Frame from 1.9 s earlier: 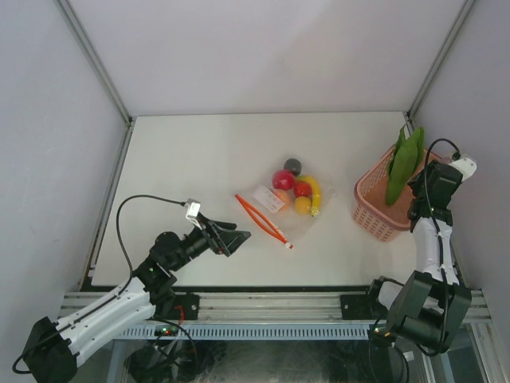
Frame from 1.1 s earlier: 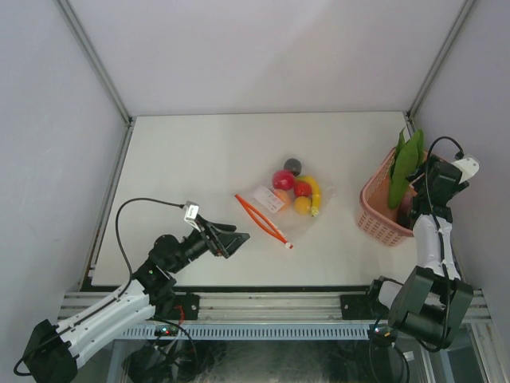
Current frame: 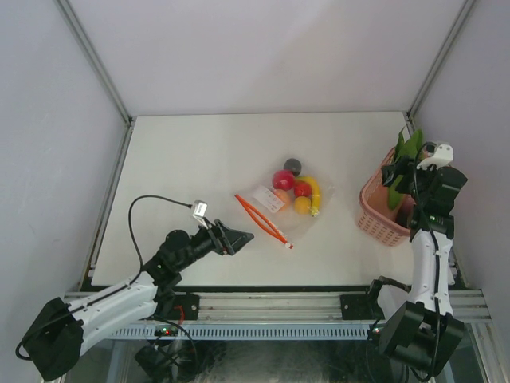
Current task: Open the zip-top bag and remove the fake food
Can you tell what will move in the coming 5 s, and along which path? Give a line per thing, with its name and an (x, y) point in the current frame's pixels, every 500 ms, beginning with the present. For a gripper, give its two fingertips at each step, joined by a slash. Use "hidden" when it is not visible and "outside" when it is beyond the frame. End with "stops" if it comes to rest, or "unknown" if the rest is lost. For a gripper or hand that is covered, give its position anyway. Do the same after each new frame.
robot's left gripper: (239, 231)/(252, 234) (238, 230)/(250, 233) (238, 234)/(248, 235) (236, 234)/(244, 235) (236, 231)/(245, 233) (242, 238)/(247, 239) (249, 230)/(254, 232) (255, 221)/(260, 223) (256, 213)/(264, 217) (259, 210)/(273, 224) (259, 206)/(276, 221)
robot's right gripper: (384, 167)/(405, 169) (356, 178)/(374, 168) (316, 202)/(320, 176) (287, 201)/(280, 177) (285, 205)/(276, 184) (288, 203)/(280, 185) (291, 205)/(283, 189) (288, 205)/(281, 192) (284, 208)/(279, 199) (282, 210)/(279, 206) (278, 213)/(276, 210)

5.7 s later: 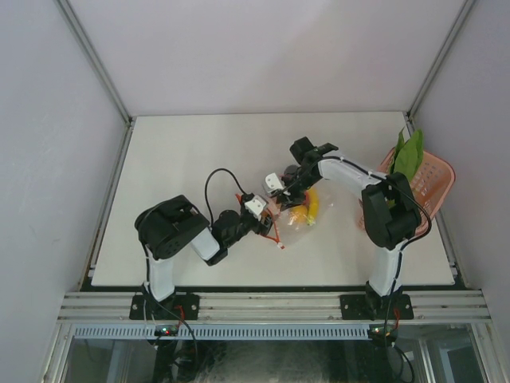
fake peach: (273, 209) (274, 209) (275, 210) (270, 216) (264, 223) (257, 229) (251, 233) (251, 229) (261, 220) stops
robot's left gripper: (263, 202)/(278, 215) (266, 204)/(279, 217) (266, 204)/(279, 218) (265, 207)/(277, 221) (258, 212)/(271, 225) (248, 232)/(262, 241) (242, 232)/(256, 238) (244, 229)/(255, 234) (257, 221)/(262, 222) stops
robot's right gripper: (281, 209)/(278, 204) (277, 194)/(276, 188) (275, 199)/(274, 197) (275, 202)/(274, 200) (278, 204)/(277, 201) (279, 204)/(278, 202) (282, 201)/(281, 198) (285, 203)/(281, 193) (280, 228)/(269, 198) (266, 230)/(258, 201) (261, 231)/(254, 207)

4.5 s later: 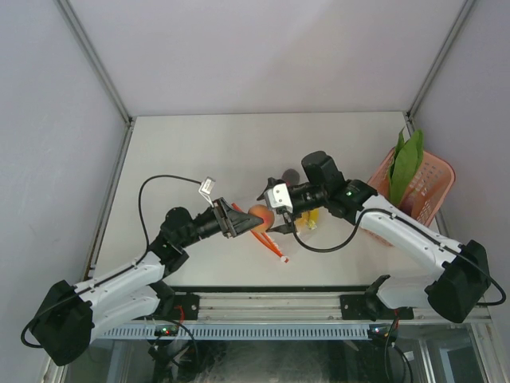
fake peach: (261, 218) (261, 218) (261, 217) (272, 207) (299, 187) (350, 173) (393, 168) (399, 179) (393, 198) (388, 209) hidden
robot's left gripper: (257, 219)/(262, 219) (257, 219)/(262, 219) (254, 216)/(260, 217) (241, 215)/(252, 219) (231, 211)/(245, 215) (229, 179)/(245, 176) (229, 151)/(248, 138) (221, 149)/(238, 135) (221, 151)/(239, 140) (229, 194)/(250, 197) (234, 215)/(247, 220)
robot's right gripper: (265, 231)/(257, 202) (261, 231)/(254, 207) (261, 229)/(255, 206) (271, 220)/(266, 197) (297, 199)/(298, 175) (352, 170)/(367, 153) (385, 170)/(406, 163) (394, 175)/(415, 170) (389, 182)/(417, 174) (380, 181)/(408, 170) (337, 191)/(353, 167)

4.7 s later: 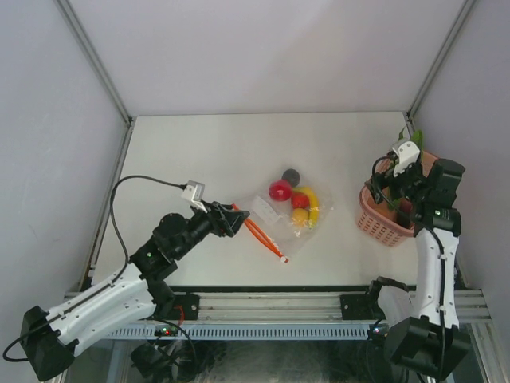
fake yellow-orange citrus: (300, 216) (300, 216) (300, 216) (292, 219) (286, 222) (283, 224) (287, 220) (287, 218) (284, 222) (280, 223) (270, 228)
robot's left gripper: (232, 206)/(247, 211) (237, 224)/(242, 226) (244, 233)/(245, 233) (255, 229)/(258, 231) (266, 226)/(274, 236) (273, 216)/(285, 235) (276, 213)/(288, 231) (276, 210)/(290, 230) (277, 212)/(290, 228) (276, 218)/(286, 229) (267, 223)/(277, 234)
robot's right gripper: (365, 182)/(390, 166) (312, 209)/(313, 179) (306, 218)/(302, 204) (301, 217)/(300, 214) (295, 222)/(294, 219) (289, 223)/(288, 220) (292, 208)/(292, 206) (291, 211)/(291, 209) (290, 216)/(290, 214) stops

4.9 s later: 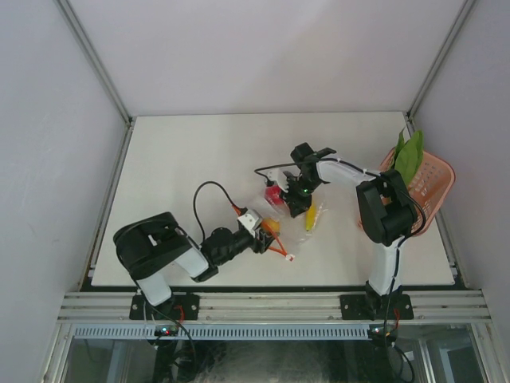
fake yellow-orange citrus: (271, 227) (266, 239) (259, 243) (253, 234) (253, 223) (256, 221) (258, 221) (267, 222) (272, 222) stops
robot's left gripper: (268, 221)/(279, 232) (265, 233)/(274, 242) (257, 245)/(265, 252) (254, 233)/(259, 236) (257, 224)/(258, 224) (261, 222)/(260, 221) (263, 223)/(262, 222) (273, 223)/(272, 222) stops
robot's right gripper: (292, 216)/(292, 215) (293, 216)/(293, 215) (291, 216)/(292, 215) (288, 206)/(288, 204) (286, 202)/(286, 198) (284, 215)/(280, 198) (285, 226)/(277, 203) (281, 231)/(273, 202) (273, 235)/(265, 210) (271, 232)/(265, 214) (274, 233)/(268, 216)

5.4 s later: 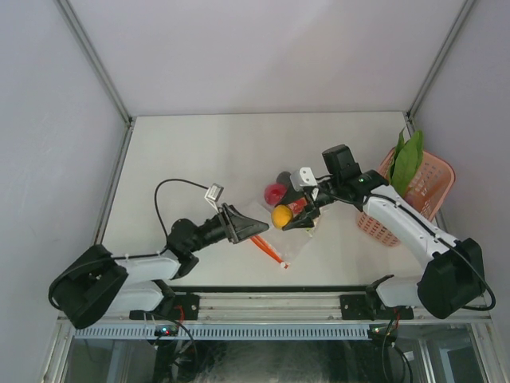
fake yellow-orange citrus: (282, 216) (295, 208) (313, 202) (338, 203) (363, 203) (379, 203) (379, 203) (379, 203) (379, 203) (379, 203) hidden
robot's left gripper: (268, 225)/(268, 225) (253, 227)/(261, 231) (234, 194)/(249, 192) (215, 161)/(234, 150) (216, 150)/(237, 138) (213, 142)/(232, 130) (219, 138)/(234, 126) (211, 139)/(225, 134) (221, 198)/(237, 203) (226, 225)/(233, 226) (231, 226)/(233, 226)
robot's right gripper: (282, 226)/(276, 208) (292, 219)/(288, 201) (315, 199)/(316, 180) (371, 173)/(385, 160) (384, 181)/(407, 168) (383, 180)/(407, 168) (382, 181)/(405, 169) (377, 180)/(399, 167) (339, 183)/(356, 157) (301, 200)/(297, 171) (290, 187)/(282, 170)

